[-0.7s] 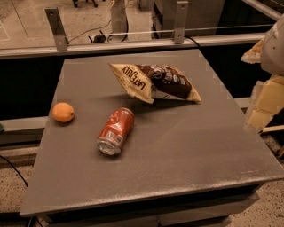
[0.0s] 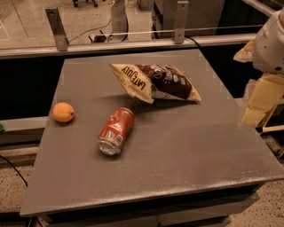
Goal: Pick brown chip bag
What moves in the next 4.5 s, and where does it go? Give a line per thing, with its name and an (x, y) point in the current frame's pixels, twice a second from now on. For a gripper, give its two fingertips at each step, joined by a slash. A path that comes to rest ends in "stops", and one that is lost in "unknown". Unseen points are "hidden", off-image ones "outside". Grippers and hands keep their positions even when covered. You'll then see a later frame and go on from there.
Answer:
brown chip bag: (155, 83) (155, 83) (155, 83) (155, 84) (154, 86) (154, 86) (154, 86) (154, 86) (156, 83) (159, 74)
robot gripper: (244, 128)/(234, 59) (195, 117)/(185, 54) (169, 109)/(159, 53) (156, 99)/(150, 63) (154, 98)/(149, 67) (159, 108)/(148, 53) (160, 110)/(150, 50) (157, 105)/(151, 55) (156, 93)/(152, 63) (160, 78)/(158, 60)

